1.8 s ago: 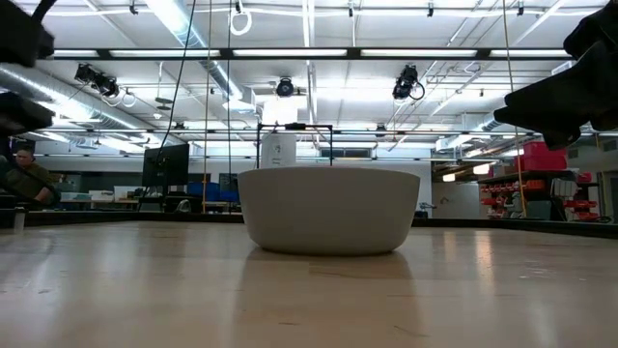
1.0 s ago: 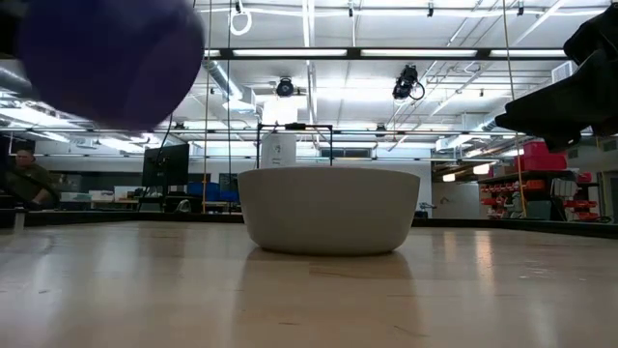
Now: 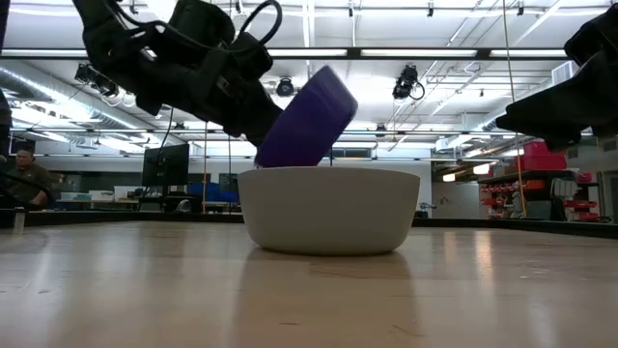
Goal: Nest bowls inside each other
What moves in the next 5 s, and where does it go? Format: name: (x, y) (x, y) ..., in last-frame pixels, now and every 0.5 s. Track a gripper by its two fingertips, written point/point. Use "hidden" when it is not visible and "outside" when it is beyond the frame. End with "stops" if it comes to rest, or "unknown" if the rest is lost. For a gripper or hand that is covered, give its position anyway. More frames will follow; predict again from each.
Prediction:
white bowl: (328, 210) (326, 210) (312, 210) (294, 210) (289, 210) stops
purple bowl: (306, 124) (309, 136) (296, 170) (277, 179) (280, 182) (285, 184) (285, 187) (285, 192) stops
robot's left gripper: (307, 129)/(307, 128) (313, 138)/(312, 137) (311, 176)/(311, 176) (290, 174)/(290, 173) (294, 186)/(289, 181) (297, 185)/(282, 170) (297, 174)/(283, 163) (299, 132)/(290, 126) outside (170, 43)/(139, 12) outside
robot's right gripper: (505, 110)/(495, 121) (505, 110)/(495, 121) (506, 114)/(495, 124) (507, 119)/(496, 130) (507, 122)/(495, 134) (508, 124)/(495, 136) (508, 129)/(496, 141) (508, 133)/(496, 143) (505, 72)/(493, 85) outside/(549, 17) outside/(572, 4)

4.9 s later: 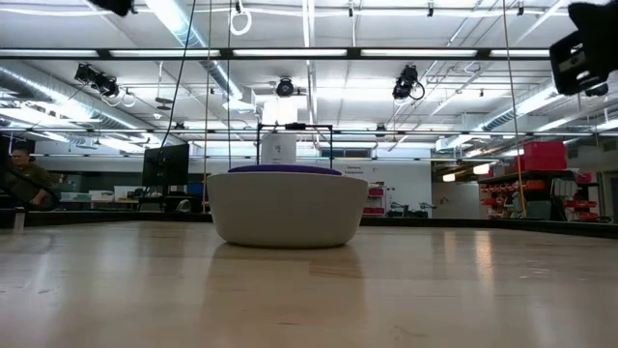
robot's left gripper: outside outside outside outside (103, 47)/(30, 10) (153, 89)/(114, 63) (150, 86)/(107, 59) (150, 87)/(108, 60) (150, 87)/(108, 60) (144, 84)/(98, 56) (140, 81)/(89, 53)
robot's right gripper: outside/(573, 15) outside/(561, 8) outside/(562, 9) outside/(558, 11) outside/(556, 11) outside/(560, 8) outside outside outside outside/(553, 5) (577, 40)/(519, 70)

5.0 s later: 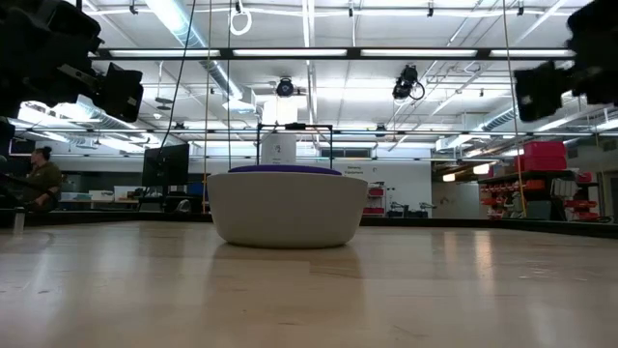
robot's left gripper: (140, 81)/(89, 53) (140, 93)/(91, 65) (141, 95)/(92, 66) (142, 95)/(94, 67) (161, 97)/(126, 75) (154, 99)/(114, 75) (157, 104)/(121, 77) stops
robot's right gripper: (577, 40)/(519, 70) (552, 67)/(508, 87) (550, 58)/(508, 77) (503, 82)/(483, 93) (498, 89)/(481, 98) stops

